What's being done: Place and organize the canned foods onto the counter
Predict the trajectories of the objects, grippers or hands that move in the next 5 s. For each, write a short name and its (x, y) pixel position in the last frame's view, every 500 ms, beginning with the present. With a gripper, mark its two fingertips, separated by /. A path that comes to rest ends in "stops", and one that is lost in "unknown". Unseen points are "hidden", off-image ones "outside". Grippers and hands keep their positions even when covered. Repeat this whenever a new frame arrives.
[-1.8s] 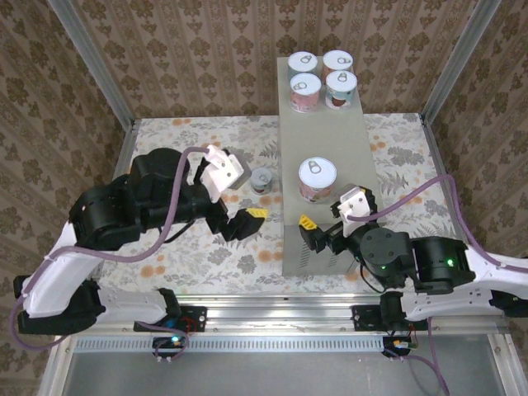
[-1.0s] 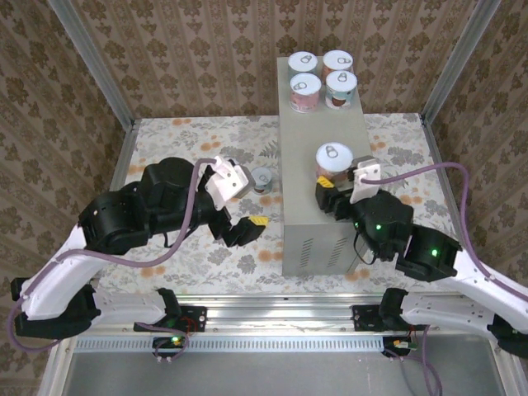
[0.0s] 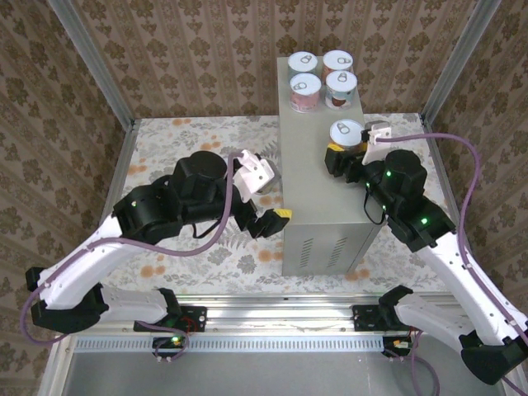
pink can: (346, 140) (348, 128) (346, 120) (344, 116) stops
robot's left gripper: (267, 176)/(288, 212) (273, 174)/(294, 210) (275, 172)/(297, 208) (276, 171)/(298, 206) (276, 170)/(298, 205) stops
robot's right gripper: (331, 145)/(358, 139) (335, 131)/(360, 127) (333, 123)/(357, 119) (331, 120)/(355, 116) (331, 119)/(355, 115) (331, 120)/(356, 115) (331, 121)/(357, 116) (333, 131)/(366, 124) (343, 143)/(375, 137) (338, 132)/(367, 127) (336, 127)/(365, 122)

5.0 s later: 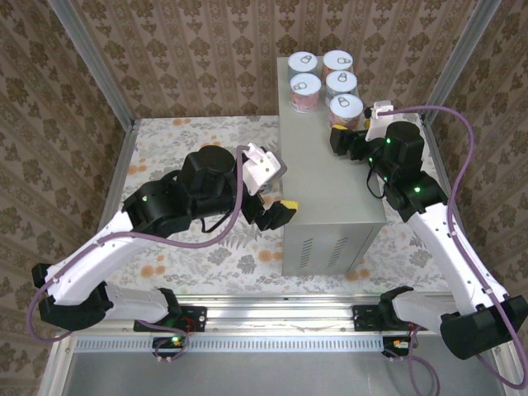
robot's left gripper: (272, 170)/(294, 204) (272, 171)/(294, 205) (271, 171)/(294, 205) (271, 171)/(294, 205) (263, 164)/(289, 195) (215, 146)/(250, 162) (214, 163)/(245, 170) (216, 176)/(245, 175) (221, 178)/(248, 174) (239, 183)/(266, 180) (246, 183)/(272, 180)
robot's right gripper: (336, 127)/(365, 122) (336, 126)/(364, 122) (336, 125)/(363, 121) (334, 126)/(363, 121) (341, 140)/(375, 135) (347, 174)/(379, 163) (311, 195)/(338, 170) (276, 213)/(301, 181) (273, 214)/(299, 182) (277, 215)/(303, 184) (284, 212)/(311, 182)

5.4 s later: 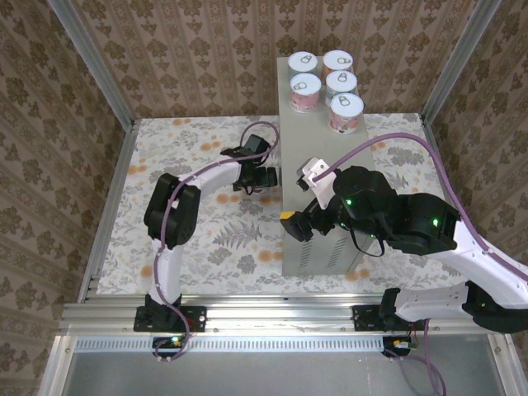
light blue can: (260, 181) (256, 180) (255, 180) (253, 180) (249, 180) (246, 176) (249, 168) (252, 159) (268, 159) (287, 160) (303, 162)
robot's left gripper: (245, 185)/(270, 182) (243, 182)/(266, 179) (243, 177)/(265, 176) (244, 177)/(264, 176) (241, 179)/(260, 178) (229, 173)/(250, 172) (218, 159)/(241, 160) (237, 150)/(260, 159) (267, 156)/(289, 172) (278, 154)/(300, 170) (294, 150)/(315, 166)
robot's right gripper: (284, 213)/(312, 183) (283, 213)/(311, 182) (283, 213)/(311, 182) (283, 213)/(311, 182) (283, 213)/(311, 182) (287, 212)/(315, 182) (310, 211)/(340, 182) (341, 206)/(376, 181) (363, 207)/(400, 186) (359, 209)/(396, 188) (356, 210)/(392, 189)

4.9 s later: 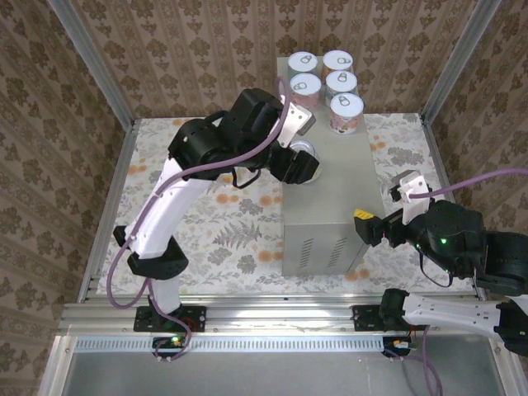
light blue can: (303, 162) (305, 165) (306, 167) (305, 166) (306, 164) (308, 154) (309, 139) (307, 126) (308, 122) stops
robot's left gripper: (292, 150)/(313, 166) (297, 150)/(320, 168) (300, 146)/(325, 167) (275, 151)/(303, 177) (283, 155)/(309, 179) (289, 150)/(312, 169) (292, 133)/(314, 149) (291, 122)/(312, 137) (293, 119)/(314, 133) stops
robot's right gripper: (357, 209)/(393, 189) (357, 212)/(393, 191) (357, 213)/(392, 192) (344, 214)/(377, 191) (342, 212)/(376, 189) (344, 210)/(378, 187) (349, 207)/(385, 187) stops

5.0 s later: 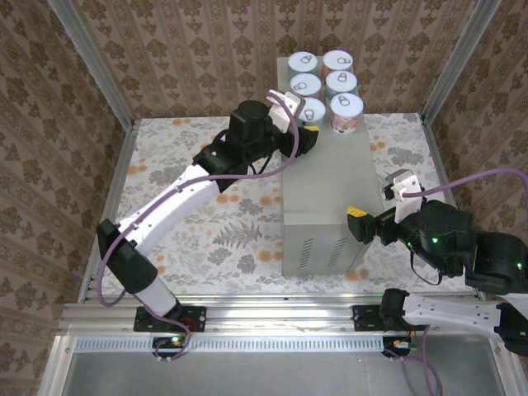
robot's left gripper: (294, 115)/(315, 130) (291, 120)/(317, 138) (258, 139)/(286, 159) (213, 168)/(244, 180) (199, 185)/(230, 189) (206, 180)/(234, 180) (214, 171)/(241, 172) (217, 171)/(242, 172) (218, 172)/(241, 173) (219, 173)/(238, 173) (217, 176)/(236, 177)
robot's right gripper: (350, 207)/(386, 187) (350, 207)/(386, 187) (349, 206)/(385, 186) (326, 206)/(360, 182) (286, 204)/(317, 176) (253, 212)/(280, 180) (244, 219)/(269, 187) (246, 221)/(271, 189) (252, 223)/(277, 191) stops

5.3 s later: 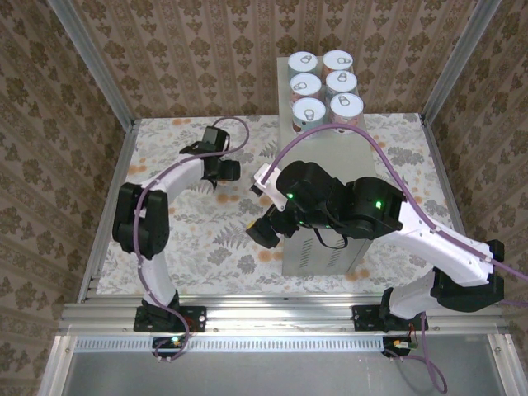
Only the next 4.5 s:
yellow can: (224, 170) (219, 168) (214, 166) (213, 163) (219, 161) (225, 159) (235, 158) (248, 158) (267, 164) (280, 170)
robot's left gripper: (215, 173)/(234, 173) (211, 170)/(230, 170) (204, 165)/(225, 167) (201, 165)/(222, 168) (203, 164)/(225, 168) (213, 159)/(235, 166) (221, 157)/(243, 167) (235, 157)/(257, 170) (254, 160)/(275, 177) (266, 165)/(286, 184)
robot's right gripper: (252, 225)/(277, 193) (250, 227)/(275, 194) (249, 228)/(273, 195) (249, 226)/(273, 190) (252, 231)/(276, 192) (267, 231)/(293, 189) (283, 227)/(310, 185) (303, 220)/(331, 179) (318, 219)/(346, 178) (332, 216)/(361, 176)

